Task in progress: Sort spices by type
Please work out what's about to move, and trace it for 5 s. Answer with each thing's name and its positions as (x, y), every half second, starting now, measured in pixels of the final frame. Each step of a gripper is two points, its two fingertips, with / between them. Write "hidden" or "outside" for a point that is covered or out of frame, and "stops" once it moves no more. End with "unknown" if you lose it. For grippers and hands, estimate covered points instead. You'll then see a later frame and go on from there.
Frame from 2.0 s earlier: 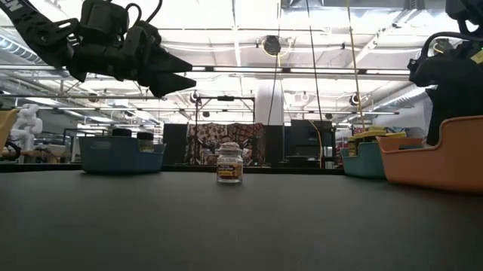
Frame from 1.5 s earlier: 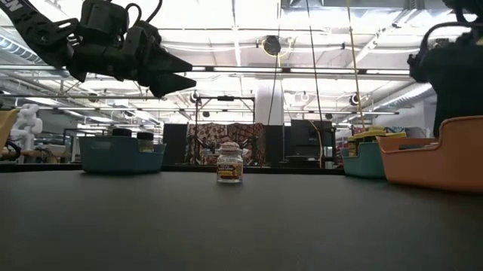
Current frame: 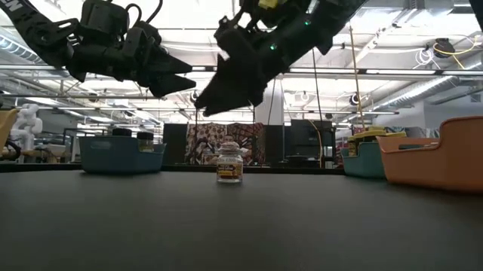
glass spice jar with yellow label: (229, 163) (229, 163) (230, 163) (230, 163) (234, 154) (273, 108) (364, 92) (439, 116) hidden hidden hidden
right gripper: (204, 116)/(195, 105) (221, 135)/(220, 134) (219, 150)/(234, 152) (218, 164)/(234, 161) (221, 150)/(237, 149) (259, 99)/(278, 98) (347, 85)/(371, 81) (414, 106)/(439, 101) (440, 125)/(463, 119) (450, 137)/(470, 132) (455, 145)/(472, 140)

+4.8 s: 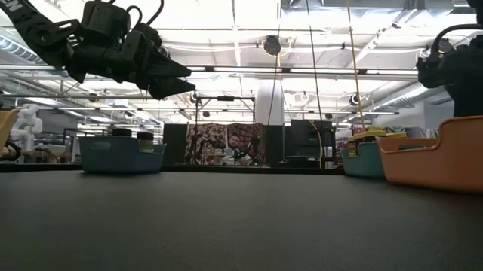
right gripper: (457, 145)/(475, 140) (433, 137)/(435, 128) (411, 127)/(399, 121) (409, 138)/(395, 133) (414, 156)/(398, 150) (412, 160)/(400, 157) (413, 160)/(400, 157) (405, 133)/(391, 128) (386, 110)/(380, 108) (426, 137)/(408, 137) (429, 157)/(400, 153)

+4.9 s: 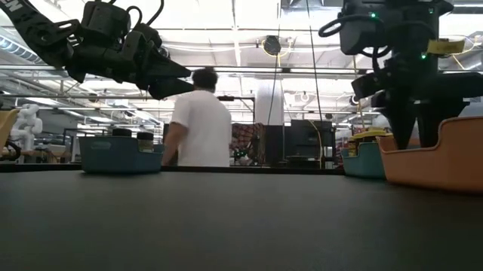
glass jar of brown spice: hidden hidden hidden hidden hidden hidden hidden hidden (416, 141) (423, 109) (421, 101)
orange plastic basket: (443, 158) (443, 158) (442, 158) (440, 157) (438, 156) (437, 156) (432, 155) stops
right gripper: (429, 154)/(402, 151) (428, 167)/(396, 163) (428, 169)/(397, 165) (434, 158)/(415, 155) (440, 153)/(425, 150) (443, 165)/(418, 161) (439, 172)/(415, 167) (435, 170)/(415, 166) (438, 149)/(421, 146) (447, 104)/(431, 100) (444, 93)/(421, 90)

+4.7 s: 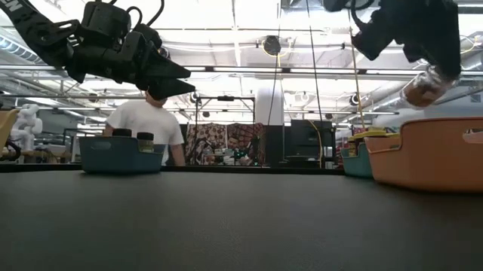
glass jar of brown spice: (427, 88) (417, 110) (433, 132) hidden hidden hidden hidden hidden hidden hidden hidden
right gripper: (452, 81)/(435, 76) (439, 100)/(411, 99) (452, 119)/(415, 131) (456, 129)/(417, 142) (459, 130)/(409, 145) (449, 117)/(400, 121) (443, 116)/(405, 111) (444, 126)/(419, 122) (445, 137)/(433, 133) (431, 140)/(422, 136) (424, 137)/(416, 133)

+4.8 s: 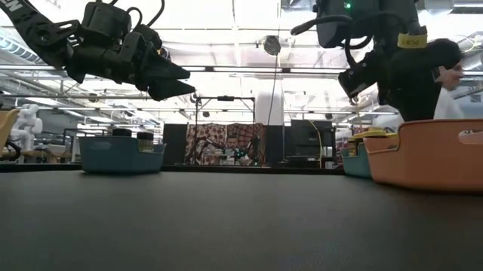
right gripper: (423, 142)/(415, 137) (425, 130)/(418, 127) (431, 136)/(423, 132) (426, 147)/(417, 142) (425, 152)/(417, 146) (459, 145)/(448, 141) (425, 150)/(419, 143) (411, 123)/(407, 120) (462, 131)/(453, 126) (479, 147)/(455, 143) (473, 164)/(445, 158)

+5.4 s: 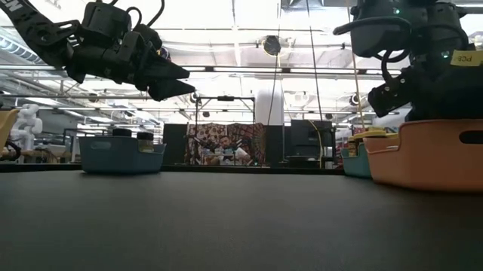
glass jar of brown spice: hidden hidden (406, 105) (295, 81) (282, 170) (272, 170) (268, 170) (267, 170) (267, 170) (263, 167) (260, 164)
right gripper: (467, 166)/(448, 160) (436, 133)/(423, 128) (405, 101)/(398, 96) (303, 81)/(311, 78) (288, 166)/(295, 159) (282, 133)/(276, 127) (279, 127)/(274, 122) (278, 137)/(282, 135) (276, 147)/(290, 147) (270, 157)/(286, 154) (262, 166)/(279, 158)

